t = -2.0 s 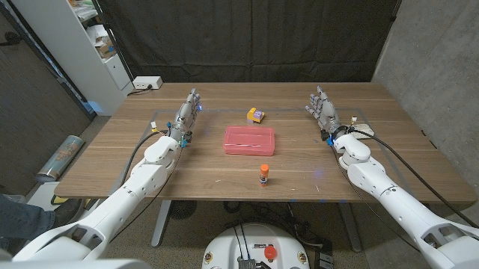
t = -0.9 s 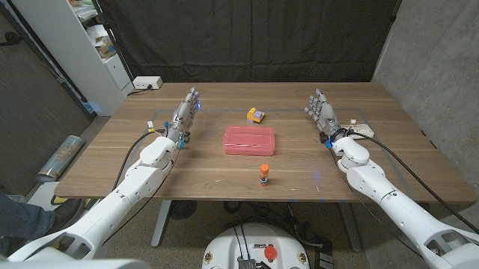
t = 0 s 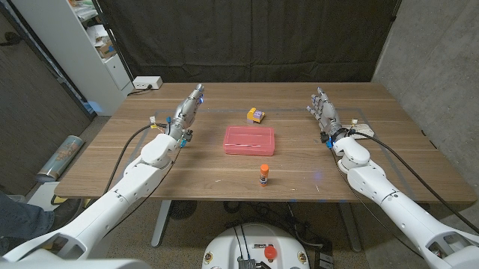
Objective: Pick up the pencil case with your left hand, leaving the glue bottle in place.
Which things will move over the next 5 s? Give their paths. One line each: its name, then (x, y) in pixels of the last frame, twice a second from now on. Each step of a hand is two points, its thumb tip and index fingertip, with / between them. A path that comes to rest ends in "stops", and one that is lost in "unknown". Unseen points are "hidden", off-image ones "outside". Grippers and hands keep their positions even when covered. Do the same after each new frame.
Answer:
left robot hand: (200, 84)/(201, 87) (205, 84)/(208, 85) (210, 84)/(213, 84) (213, 85)/(216, 83) (217, 85)/(220, 82) (219, 86)/(221, 81) (222, 88)/(222, 81) (230, 93)/(227, 82) (238, 98)/(232, 84) (244, 104)/(238, 87) (249, 110)/(242, 89)

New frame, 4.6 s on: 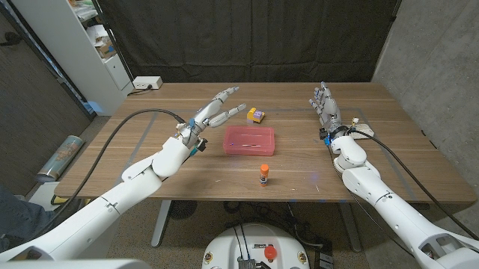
left robot hand: (245, 105)/(239, 87) (250, 111)/(243, 90) (255, 116)/(247, 92) (258, 121)/(252, 95) (260, 127)/(255, 97) (259, 132)/(257, 99) (258, 136)/(258, 102) (257, 138)/(259, 104) (255, 141)/(260, 106) (254, 143)/(260, 109) (252, 146)/(260, 112)

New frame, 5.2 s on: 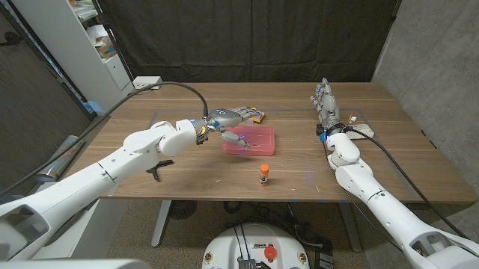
left robot hand: (251, 147)/(260, 114) (252, 149)/(262, 116) (253, 150)/(264, 118) (254, 151)/(264, 120) (253, 153)/(264, 122) (253, 155)/(263, 123) (255, 156)/(265, 125) (256, 157)/(267, 127) stops

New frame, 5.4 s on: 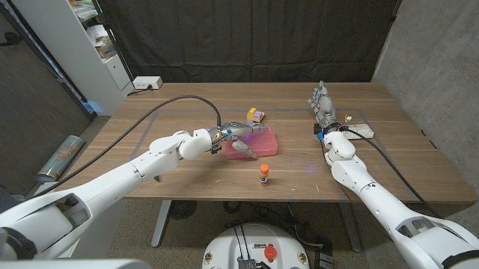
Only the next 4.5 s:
pink translucent pencil case: (251, 142) (250, 141) (249, 139) (248, 138) (246, 133) (244, 128) (243, 123) (244, 120) (245, 116) (245, 114)
left robot hand: (256, 158)/(268, 129) (255, 155)/(267, 127) (254, 153)/(265, 125) (253, 150)/(264, 123) (251, 145)/(263, 117) (249, 140)/(261, 113) (249, 135)/(260, 108) (249, 131)/(263, 104) (251, 128)/(264, 100) (251, 126)/(264, 97)
right robot hand: (321, 81)/(315, 89) (321, 80)/(315, 88) (322, 79)/(316, 87) (322, 78)/(316, 87) (323, 77)/(317, 85) (324, 75)/(318, 83) (325, 74)/(319, 82) (328, 73)/(322, 81) stops

